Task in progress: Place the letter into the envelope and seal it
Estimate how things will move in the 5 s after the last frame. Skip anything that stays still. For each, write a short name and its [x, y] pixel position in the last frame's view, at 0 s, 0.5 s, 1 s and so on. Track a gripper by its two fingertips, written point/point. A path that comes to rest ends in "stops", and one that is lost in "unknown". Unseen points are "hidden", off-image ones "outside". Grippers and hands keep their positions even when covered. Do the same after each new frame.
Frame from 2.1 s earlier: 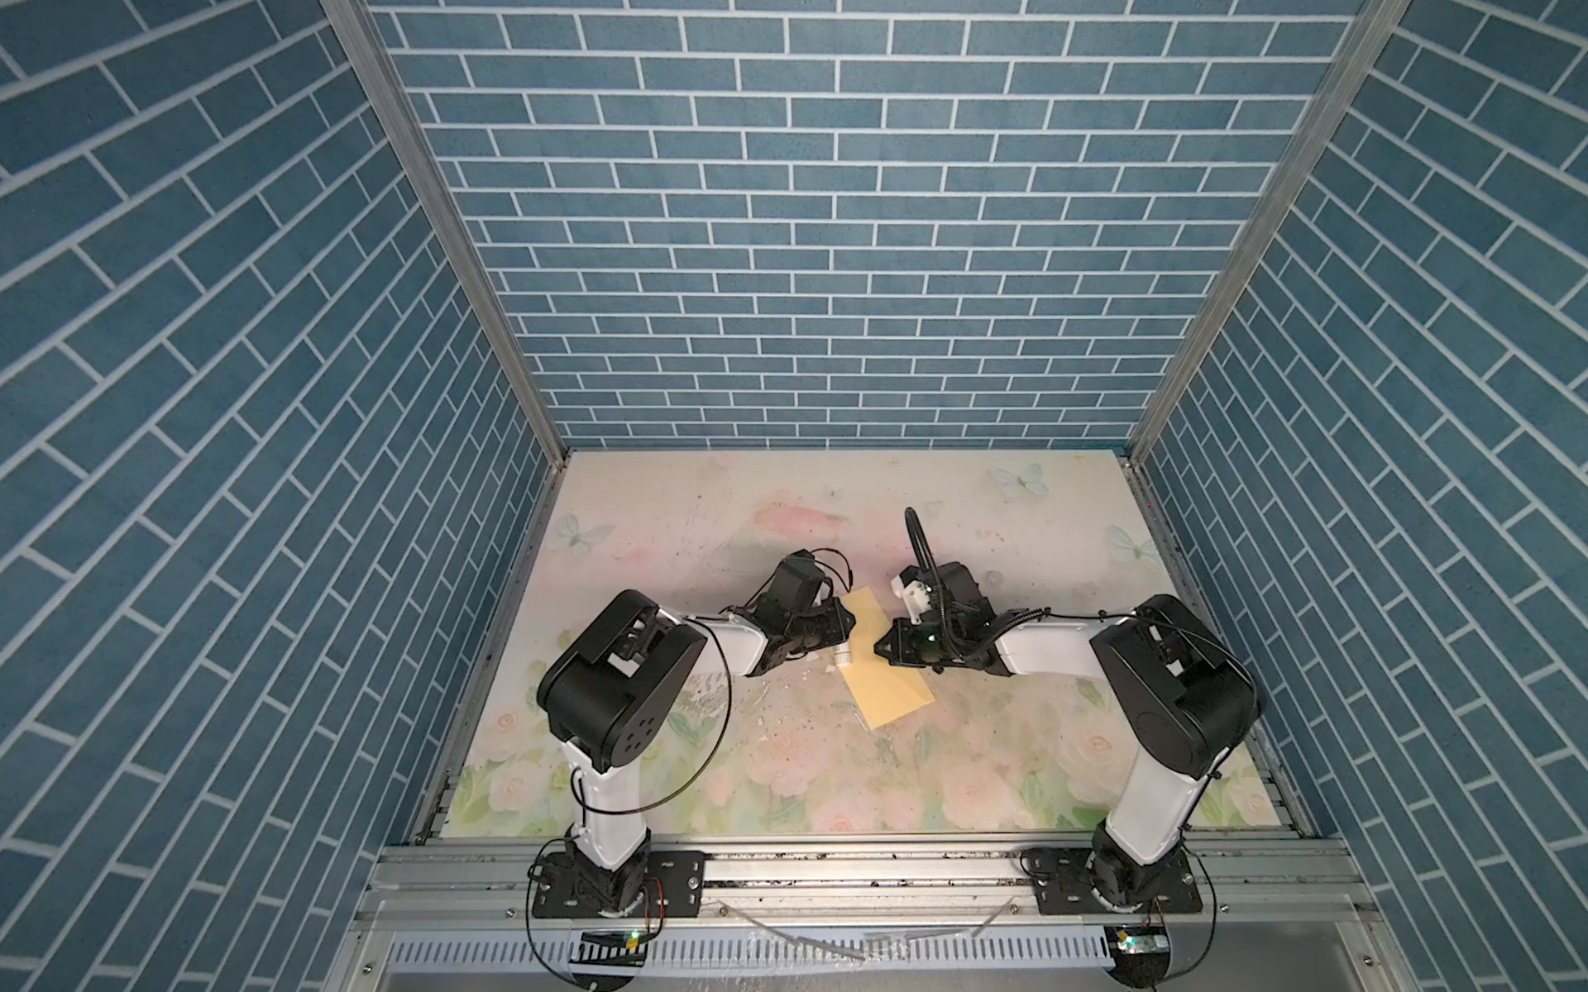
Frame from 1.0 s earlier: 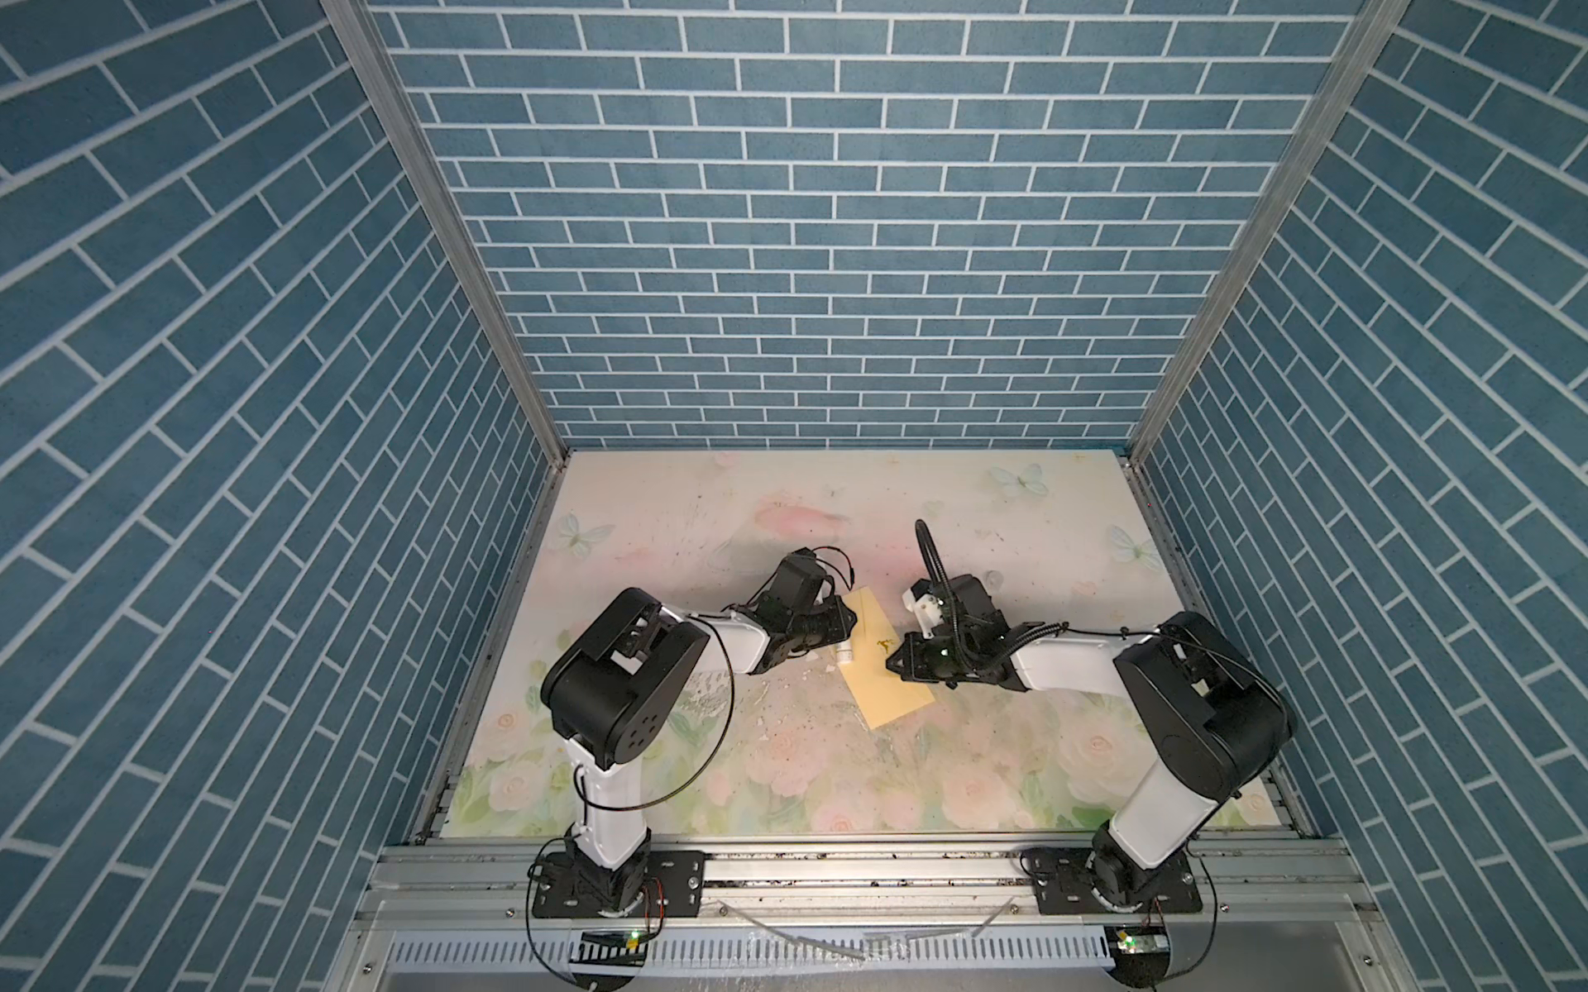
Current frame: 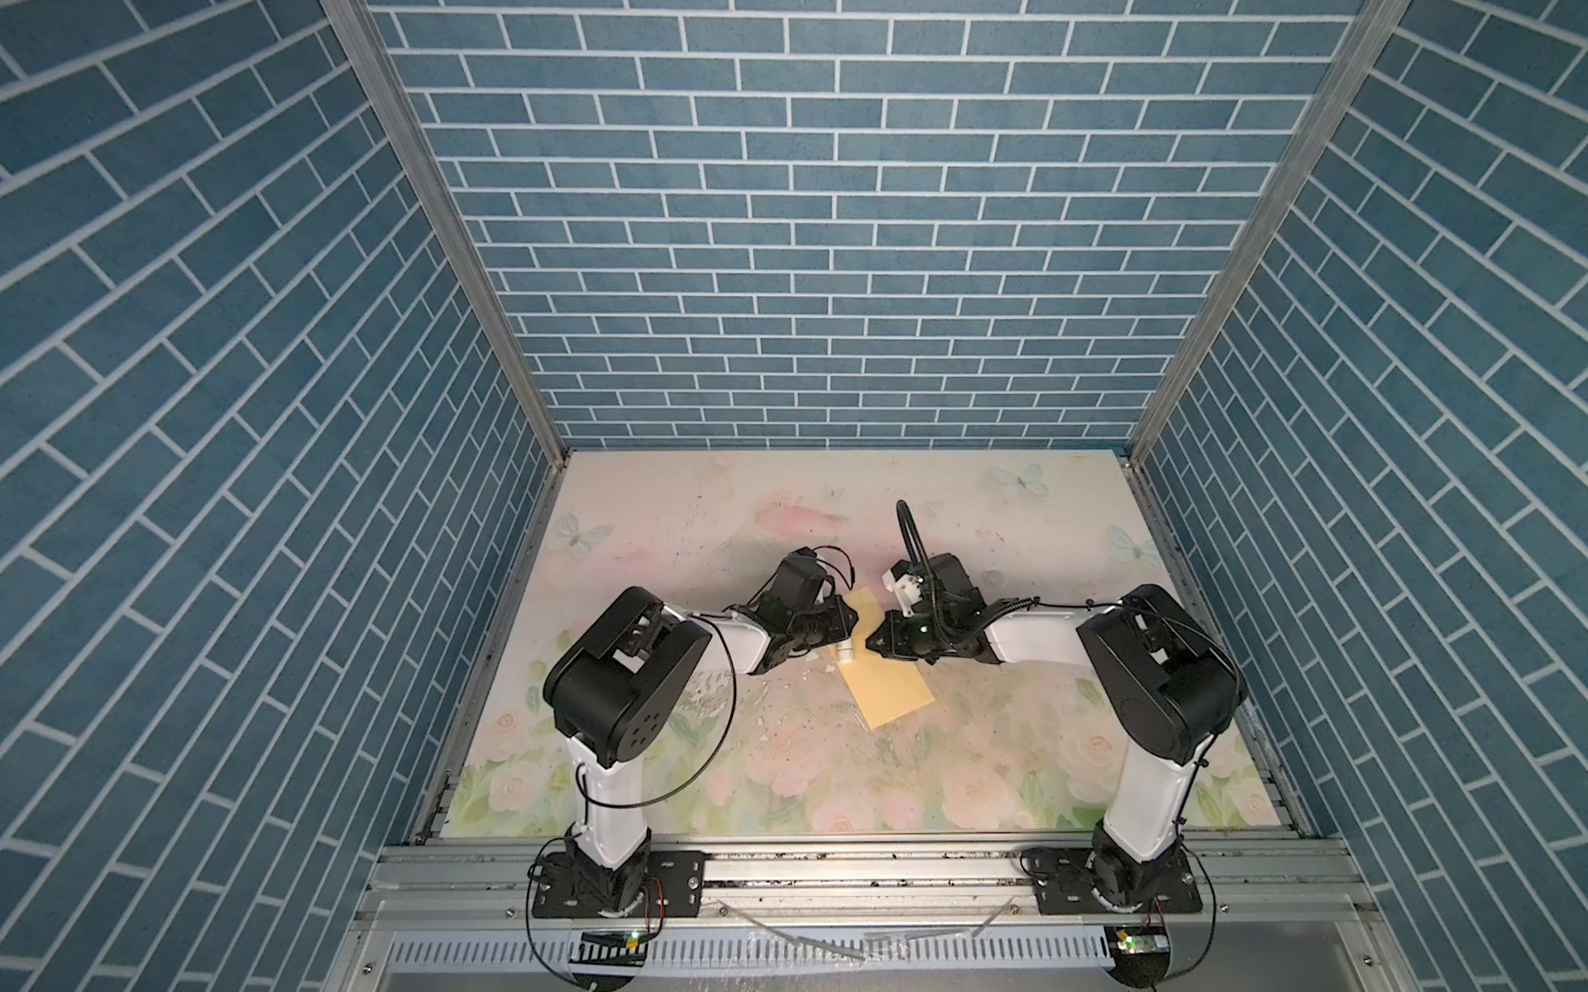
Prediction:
white glue stick: [844, 635] [844, 635] [844, 635] [844, 635] [845, 633] [846, 632] [846, 632] [846, 632] [846, 632] [845, 622] [842, 598]
robot's right gripper: [869, 645]/[869, 645] [869, 621]/[870, 622] [868, 620]/[869, 620] [870, 640]/[871, 640] [890, 670]/[891, 670] [889, 668]/[889, 668] [867, 648]/[868, 648] [864, 625]/[865, 625] [868, 622]/[869, 622] [887, 664]/[888, 664] [892, 661]/[896, 661]

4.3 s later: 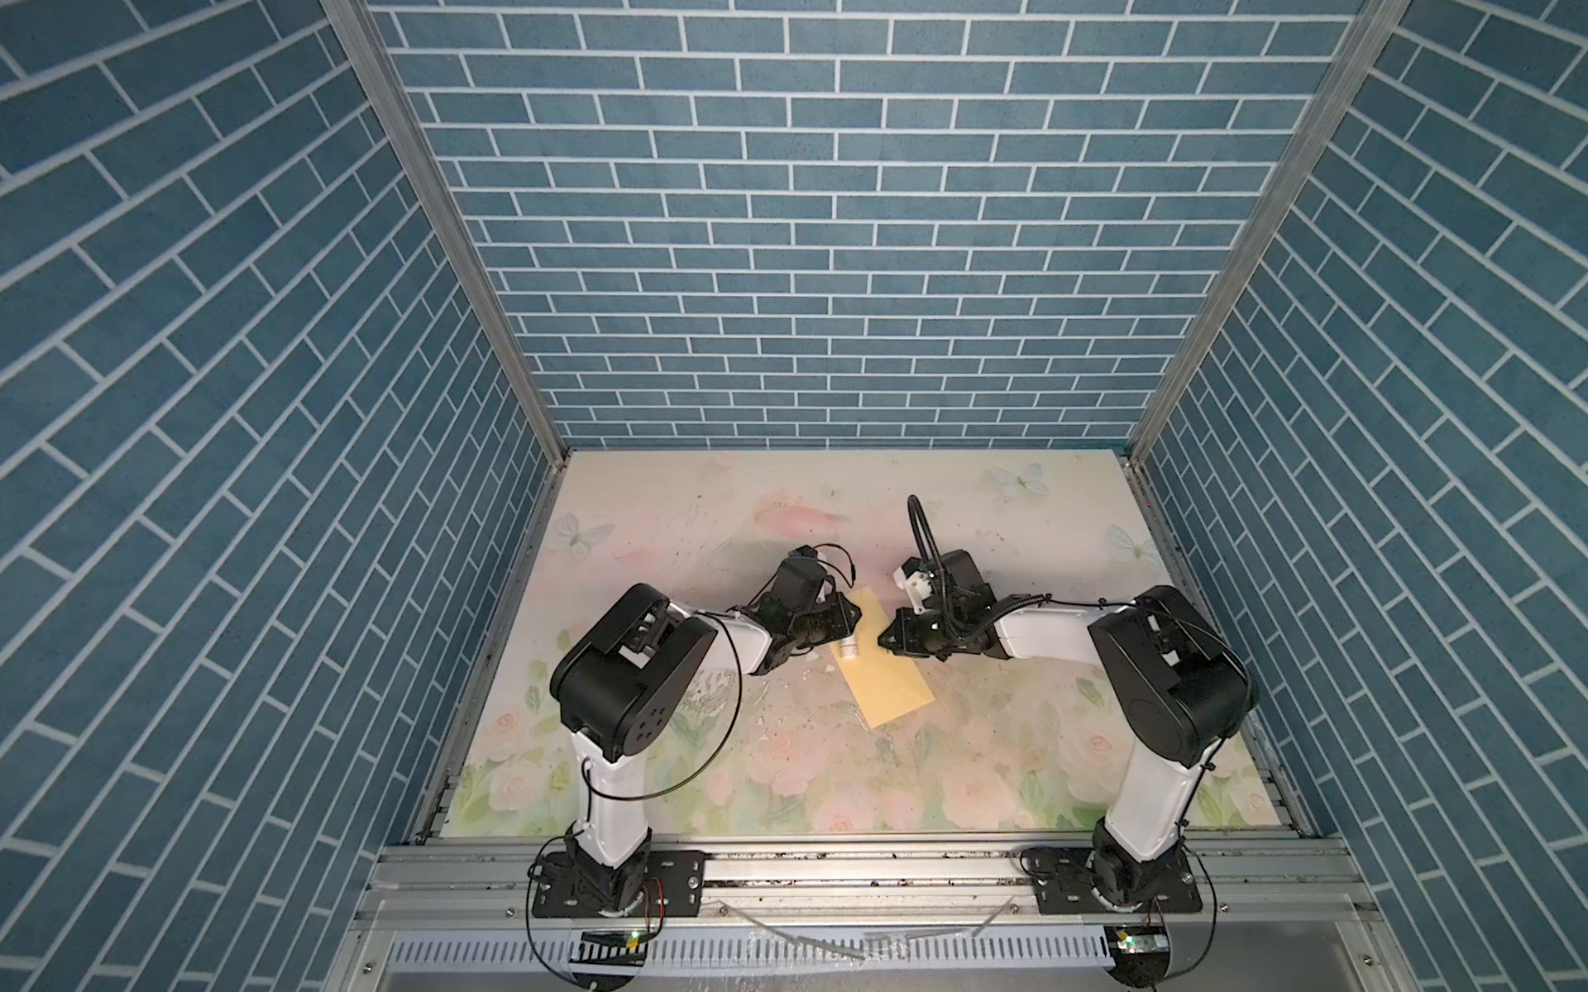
white glue stick: [846, 632] [843, 608] [840, 583] [836, 568] [831, 566] [830, 563] [828, 563] [826, 563] [834, 560] [865, 549] [860, 546]
robot's left gripper: [847, 616]/[858, 613] [846, 616]/[858, 612] [845, 574]/[857, 570] [836, 547]/[847, 543] [836, 545]/[845, 540] [836, 540]/[845, 536] [833, 544]/[842, 539] [830, 541]/[839, 537] [829, 540]/[838, 535] [829, 538]/[858, 532] [835, 529]/[859, 535]
robot's right gripper: [879, 644]/[880, 644] [888, 666]/[889, 666] [892, 594]/[913, 590] [875, 587]/[894, 580] [850, 594]/[859, 589] [835, 584]/[840, 582] [834, 584]/[838, 583] [827, 582]/[841, 577] [827, 581]/[842, 575] [862, 570]/[874, 565] [860, 565]/[868, 560]

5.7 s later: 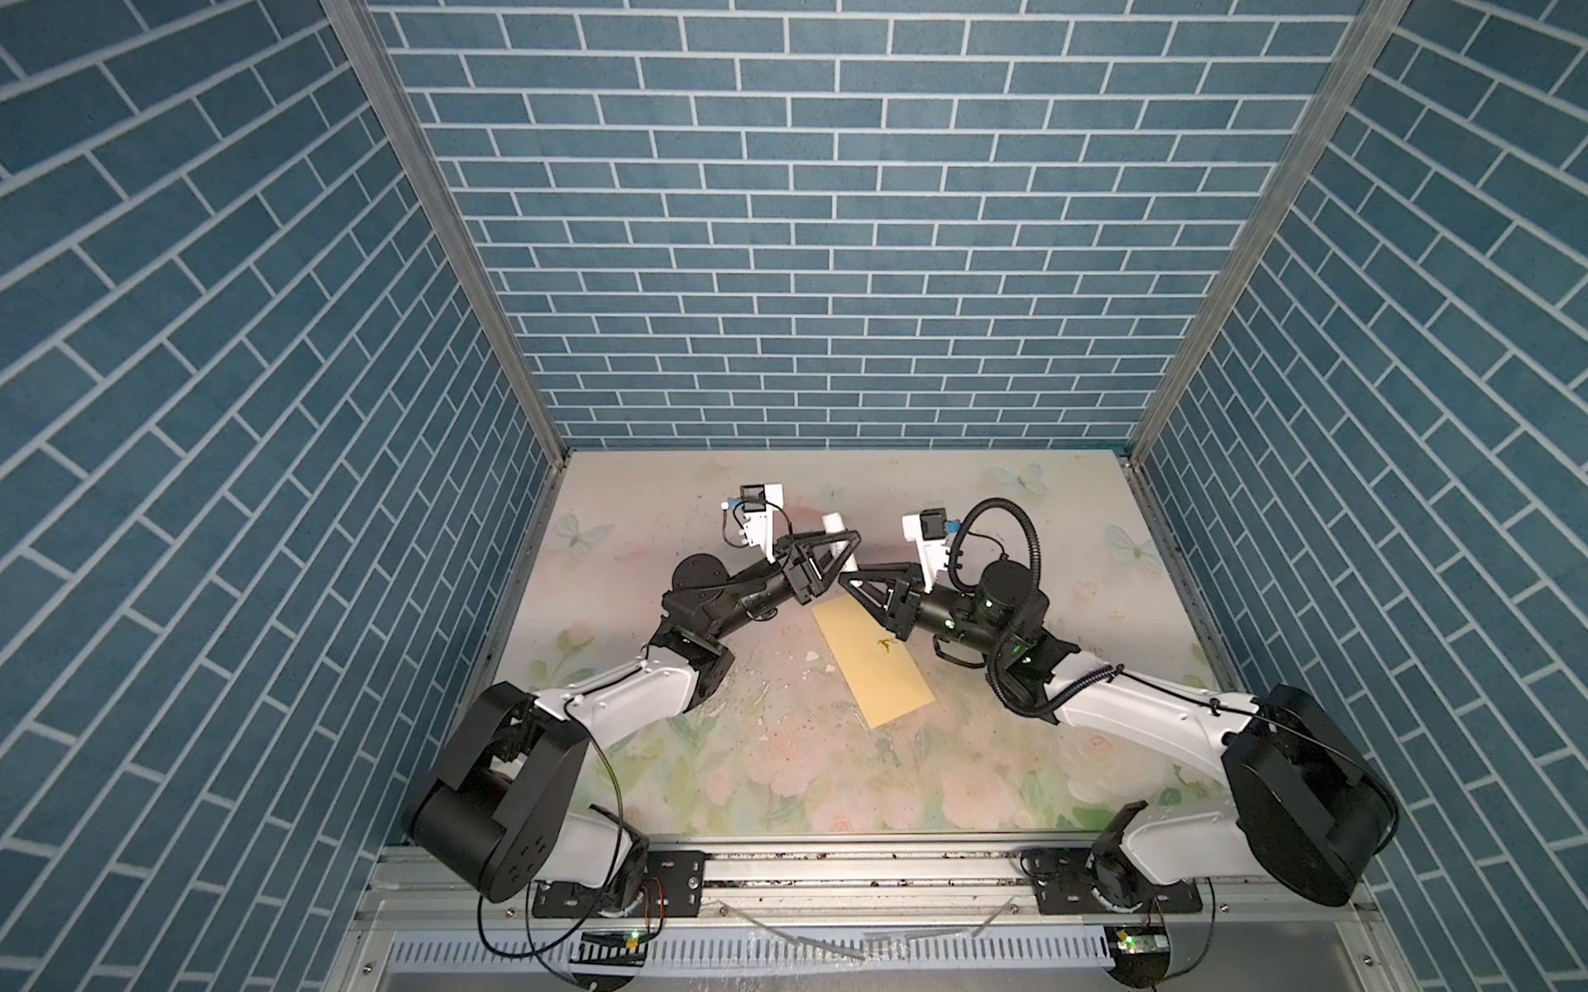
robot's right gripper: [842, 576]/[847, 571] [843, 576]/[849, 572] [828, 569]/[843, 561] [839, 575]/[876, 555] [851, 586]/[871, 570] [844, 579]/[851, 572] [846, 577]/[851, 573] [832, 564]/[846, 557] [835, 564]/[850, 555] [852, 588]/[872, 571] [847, 578]/[850, 573]

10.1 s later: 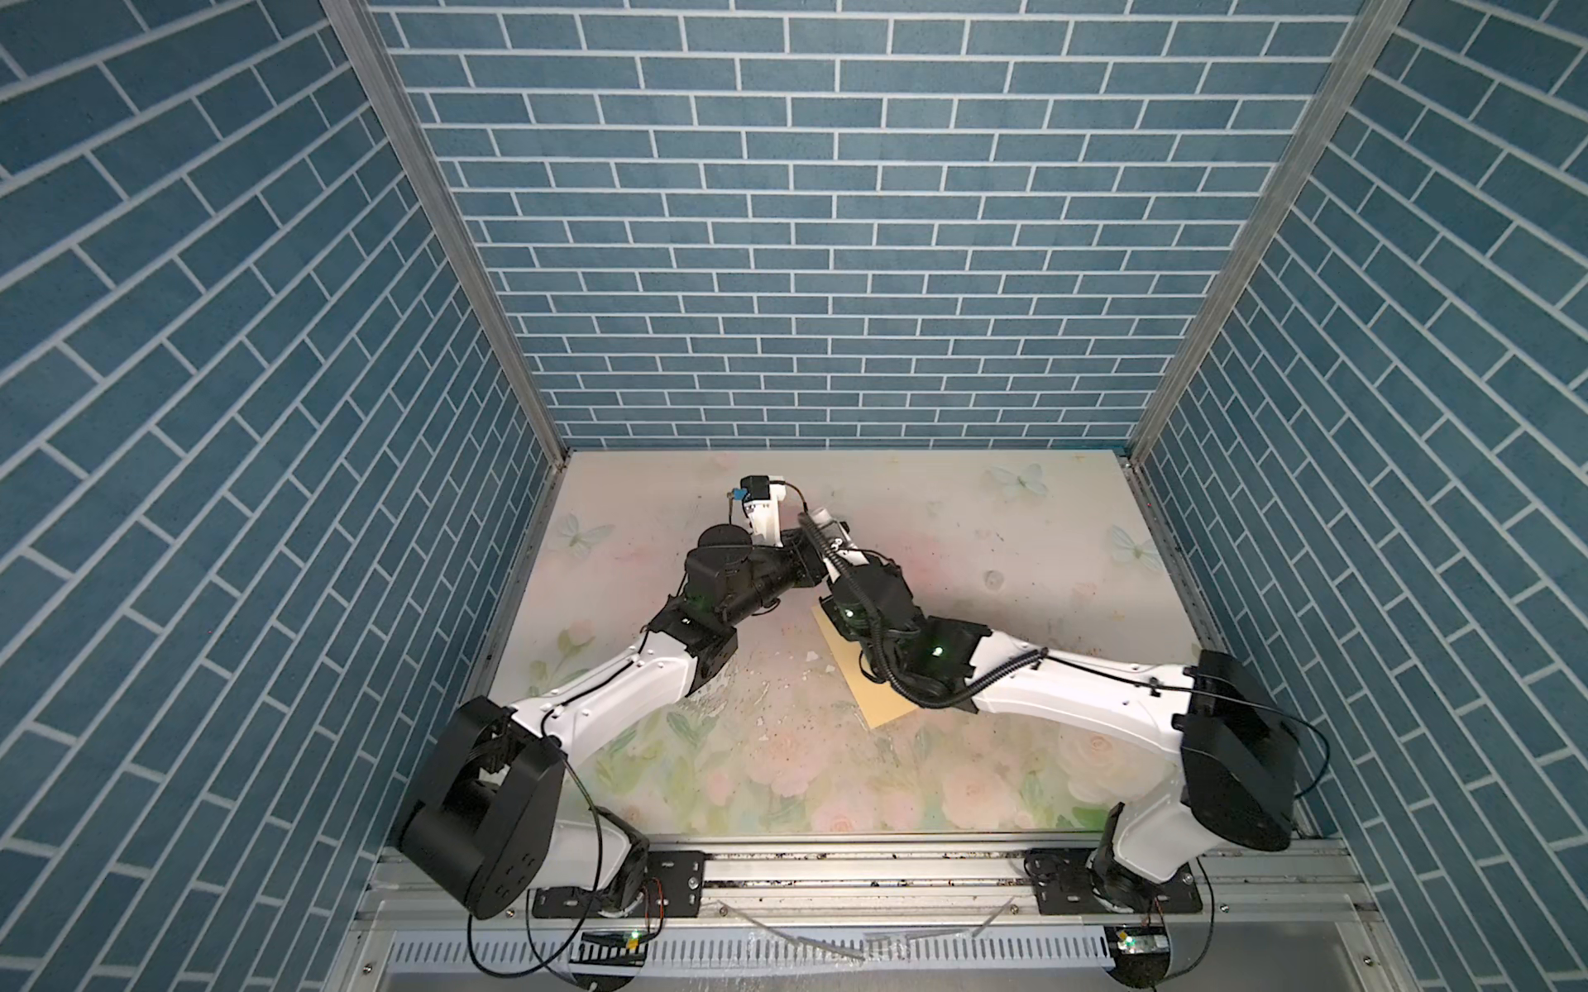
white glue stick: [831, 543] [837, 545] [876, 540] [882, 534] [865, 545] [861, 548] [860, 548] [857, 549] [855, 568] [839, 595] [841, 598]
robot's left gripper: [839, 529]/[849, 528] [845, 535]/[855, 534] [853, 536]/[876, 538] [860, 531]/[882, 541] [866, 532]/[880, 540] [869, 536]/[877, 540] [866, 539]/[875, 542] [863, 535]/[874, 537] [855, 551]/[868, 557] [842, 585]/[853, 599] [850, 583]/[860, 599]
robot's right gripper: [842, 558]/[856, 550] [851, 562]/[865, 554] [875, 562]/[888, 556] [867, 562]/[877, 557] [850, 577]/[857, 571] [849, 579]/[855, 573] [849, 579]/[857, 574] [860, 565]/[876, 559] [879, 575]/[917, 552] [873, 611]/[909, 577] [852, 601]/[886, 574]

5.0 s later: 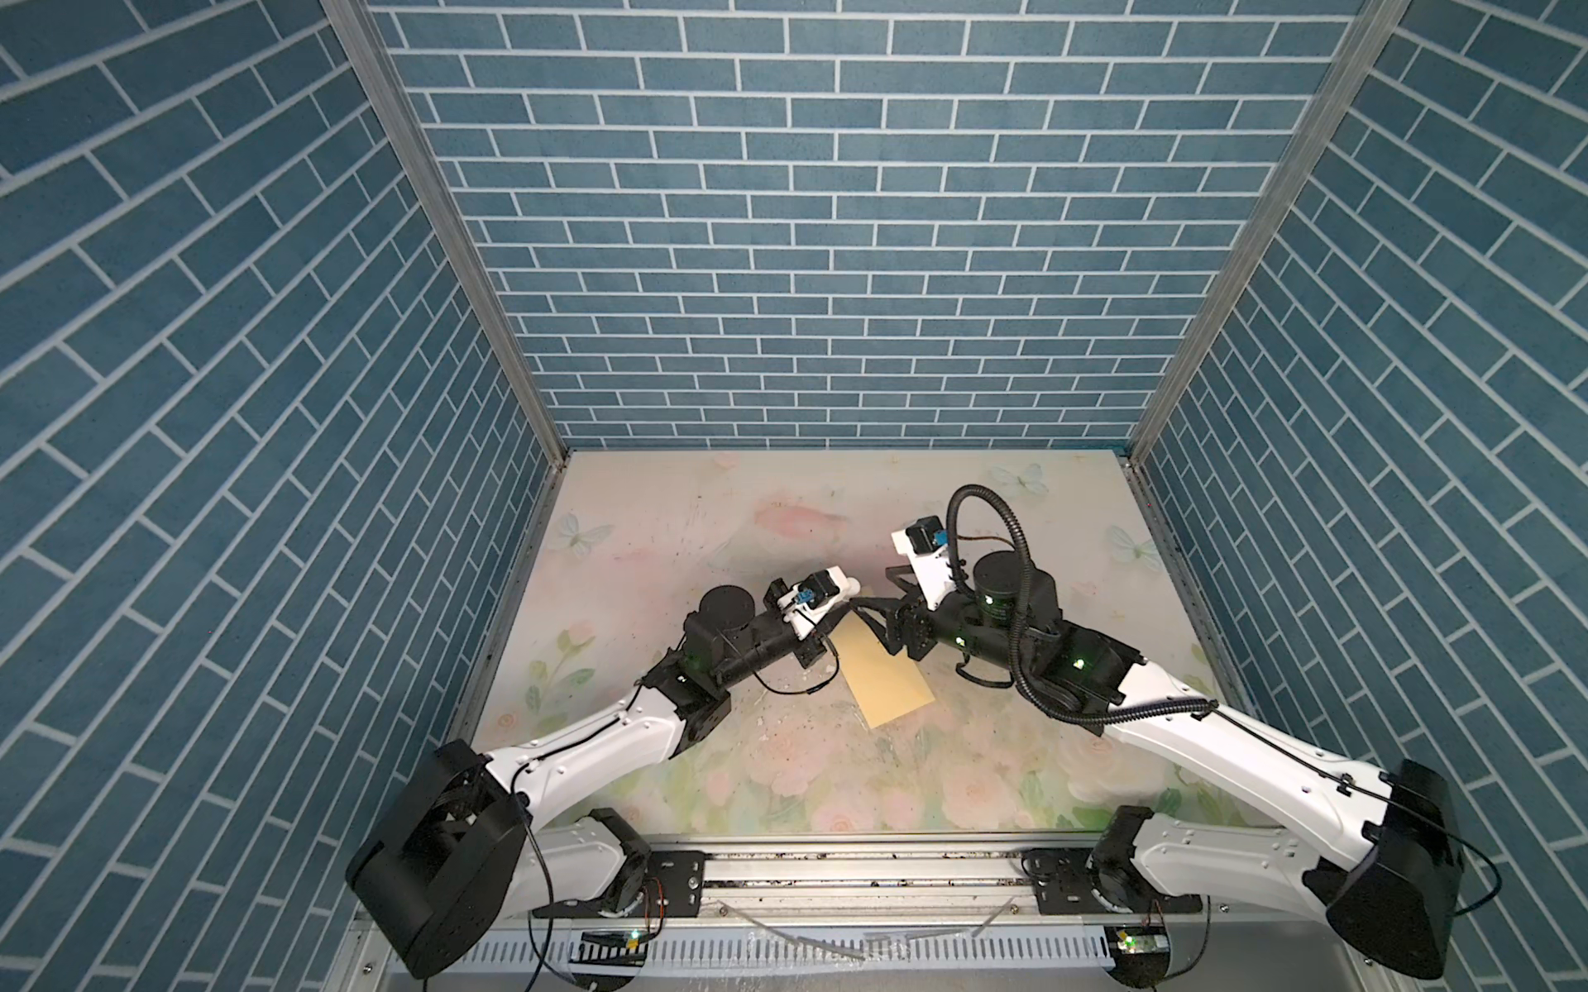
robot's right gripper: [852, 601]/[886, 574] [838, 592]/[860, 576] [834, 593]/[847, 584] [835, 595]/[846, 587] [848, 583]/[859, 576] [848, 585]/[862, 575] [939, 551]/[978, 542] [987, 570]/[1024, 568] [982, 579]/[1011, 576] stops

